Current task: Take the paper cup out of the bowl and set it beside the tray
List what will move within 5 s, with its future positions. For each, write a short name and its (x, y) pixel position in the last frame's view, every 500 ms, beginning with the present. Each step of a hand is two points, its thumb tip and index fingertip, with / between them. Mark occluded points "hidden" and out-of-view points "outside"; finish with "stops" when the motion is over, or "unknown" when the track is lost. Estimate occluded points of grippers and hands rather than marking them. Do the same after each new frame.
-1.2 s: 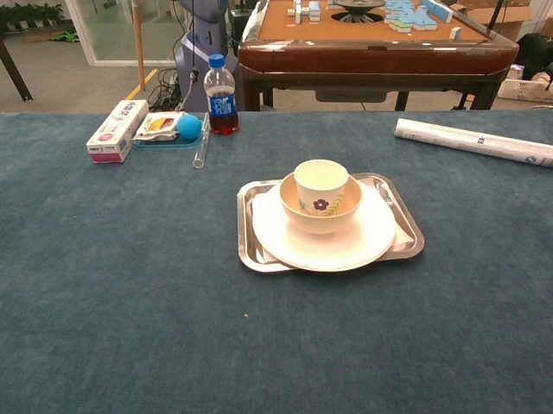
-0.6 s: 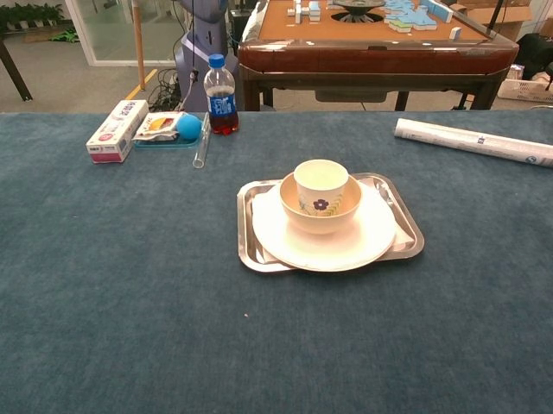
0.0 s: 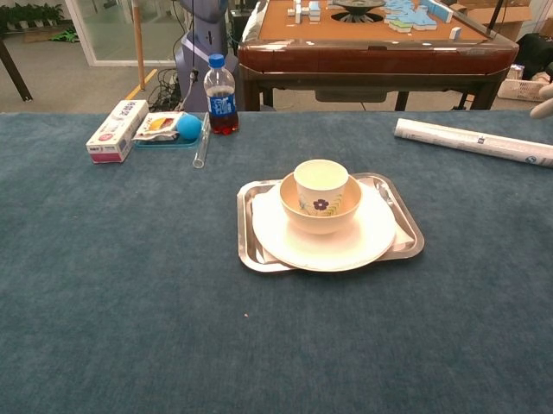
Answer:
white paper cup with flower print: (321, 194) (321, 194) (321, 194) (321, 194) (321, 194) (321, 194) (323, 193) (326, 174) (355, 143) (432, 136) (495, 174)
five-fingered robot hand: (551, 179)/(531, 115) (512, 179)/(464, 114) (441, 184)/(392, 120) (383, 191)/(338, 132) (335, 200)/(293, 144) (324, 207)/(290, 165) (320, 204)/(301, 172) (321, 185)/(306, 151) (353, 155)/(334, 119) (433, 150)/(410, 113) (499, 189)/(470, 151)

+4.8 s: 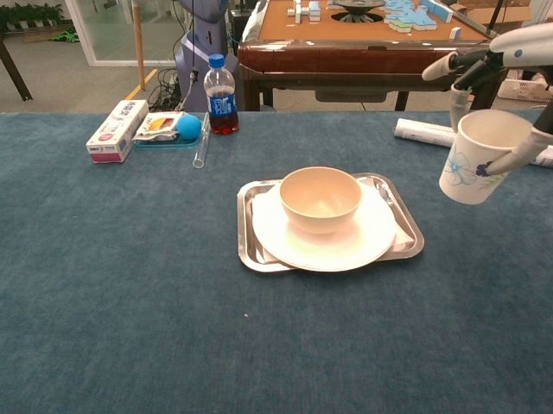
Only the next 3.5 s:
white paper cup with flower print: (485, 156) (509, 201) (515, 238) (496, 250) stops
five-fingered robot hand: (487, 171)/(459, 132) (517, 217)/(486, 179) (520, 255)/(490, 216) (499, 264)/(464, 221) (520, 241)/(451, 172) (551, 179)/(485, 113) outside outside

